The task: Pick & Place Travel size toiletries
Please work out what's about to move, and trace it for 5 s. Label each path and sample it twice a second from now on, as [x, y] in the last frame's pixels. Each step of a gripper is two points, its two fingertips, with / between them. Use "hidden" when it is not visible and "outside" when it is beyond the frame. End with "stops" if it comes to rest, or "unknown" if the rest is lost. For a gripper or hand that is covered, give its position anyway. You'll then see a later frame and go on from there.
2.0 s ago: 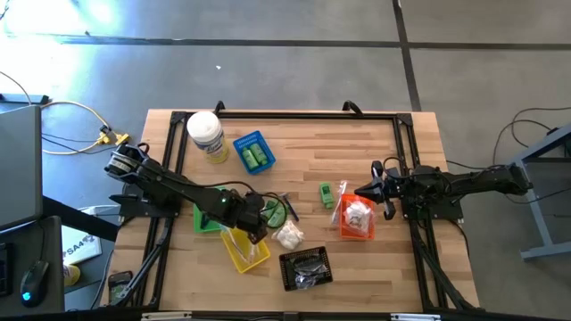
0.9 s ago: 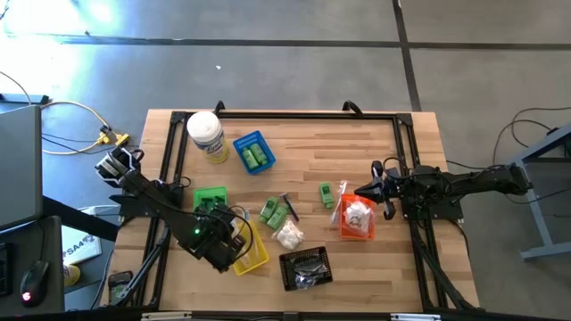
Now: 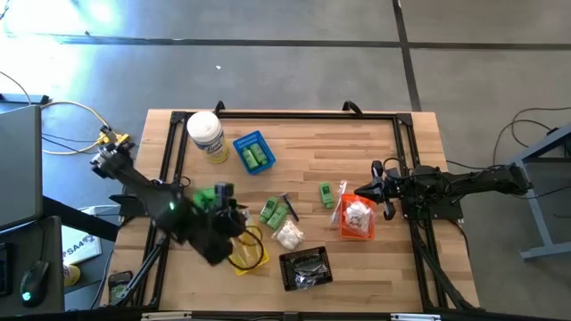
robot's left gripper: [246, 204]/[246, 215] [234, 173]/[234, 173] [230, 183]/[230, 183] [226, 188]/[226, 188] [227, 189]/[227, 189] [227, 179]/[227, 179] stops
robot's right gripper: [355, 192]/[355, 192] [355, 194]/[355, 194] [360, 188]/[360, 188] [364, 181]/[364, 181] [352, 183]/[352, 183] [344, 169]/[344, 169] [319, 165]/[319, 165] [321, 165]/[322, 163] [316, 186]/[325, 178] [315, 193]/[327, 185] [315, 199]/[326, 190]

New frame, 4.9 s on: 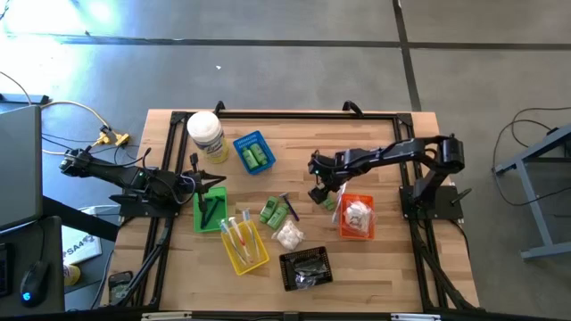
green deodorant stick: [327, 195] [327, 197] [327, 199] [325, 195] [312, 184] [290, 168] [268, 152] [259, 149] [252, 150] stops
robot's right gripper: [315, 198]/[326, 189] [317, 198]/[327, 189] [317, 201]/[324, 193] [315, 197]/[319, 191] [293, 189]/[297, 182] [272, 174]/[274, 167] [265, 152]/[268, 145] [247, 151]/[250, 145] [244, 149]/[249, 144] [247, 151]/[252, 145] [247, 150]/[254, 143]

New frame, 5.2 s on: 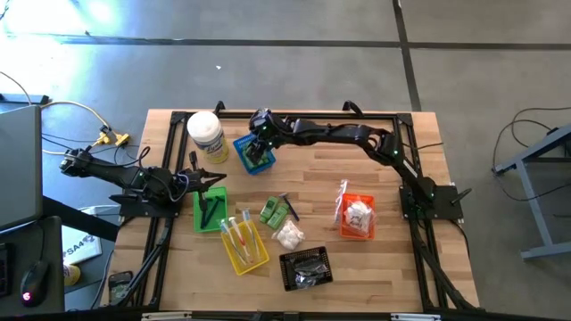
robot's left gripper: [227, 176]/[227, 176] [227, 175]/[227, 175] [227, 176]/[227, 176] [227, 175]/[227, 175] [227, 175]/[227, 175] [227, 174]/[227, 174] [226, 173]/[226, 173] [234, 177]/[234, 177] [268, 181]/[268, 181] [296, 205]/[292, 211] [301, 208]/[296, 215]
robot's right gripper: [245, 149]/[252, 142] [257, 133]/[257, 132] [320, 129]/[320, 129] [346, 152]/[346, 152] [352, 167]/[352, 167] [355, 171]/[355, 171] [355, 172]/[355, 172] [355, 172]/[355, 172] [355, 173]/[355, 173] [356, 175]/[356, 174] [355, 179]/[355, 179]

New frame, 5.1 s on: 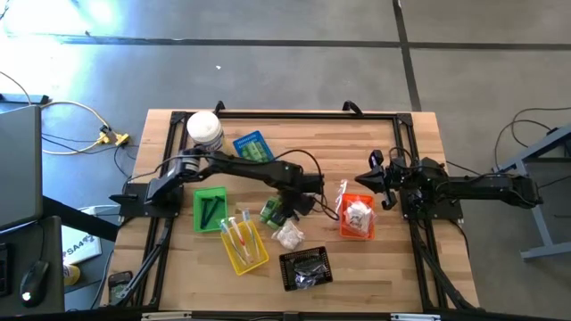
black disposable razor: [290, 206] [290, 206] [290, 206] [290, 206] hidden hidden hidden [225, 175] [217, 193] hidden hidden
robot's left gripper: [296, 209]/[291, 215] [298, 210]/[293, 216] [298, 212]/[293, 217] [302, 214]/[301, 215] [313, 201]/[313, 202] [311, 167]/[311, 168] [264, 147]/[265, 149] [230, 170]/[230, 171] [218, 187]/[218, 188] [216, 200]/[217, 201] [212, 199]/[213, 200]

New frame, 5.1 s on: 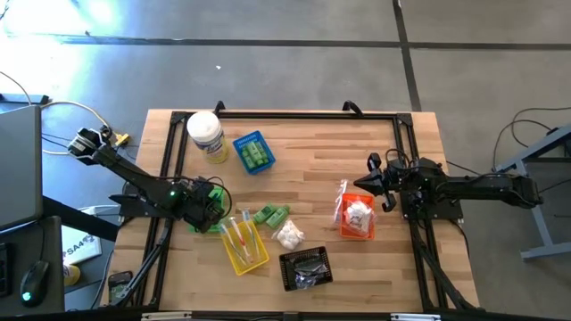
robot's left gripper: [213, 200]/[213, 200] [212, 200]/[214, 202] [209, 191]/[214, 199] [232, 182]/[232, 183] [244, 164]/[244, 164] [243, 167]/[243, 167] [242, 171]/[242, 171] stops
robot's right gripper: [354, 183]/[354, 183] [354, 183]/[354, 183] [354, 183]/[354, 183] [355, 182]/[355, 182] [356, 186]/[356, 185] [355, 186]/[355, 186] [352, 180]/[352, 179] [326, 169]/[326, 168] [294, 184]/[294, 184] [299, 224]/[297, 219] [298, 231]/[297, 221]

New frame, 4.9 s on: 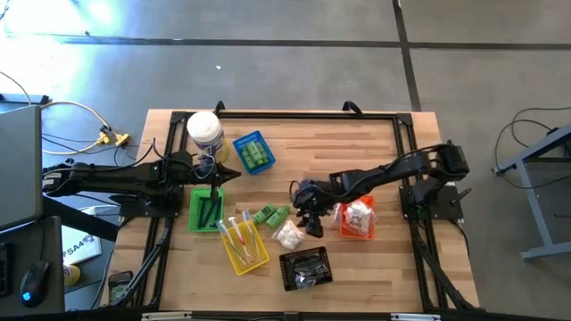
bag of cotton balls: [288, 235] [288, 235] [288, 235] [288, 233] [290, 230] [312, 216] [338, 200] [363, 183] [375, 174] [369, 179] [361, 195]
robot's right gripper: [297, 226]/[296, 218] [298, 243]/[297, 230] [297, 240]/[297, 226] [296, 244]/[296, 231] [297, 233]/[297, 231] [306, 219]/[305, 219] [341, 197]/[341, 195] [369, 181]/[369, 179] [380, 170]/[380, 168] [376, 177]/[376, 176] [371, 200]/[371, 198]

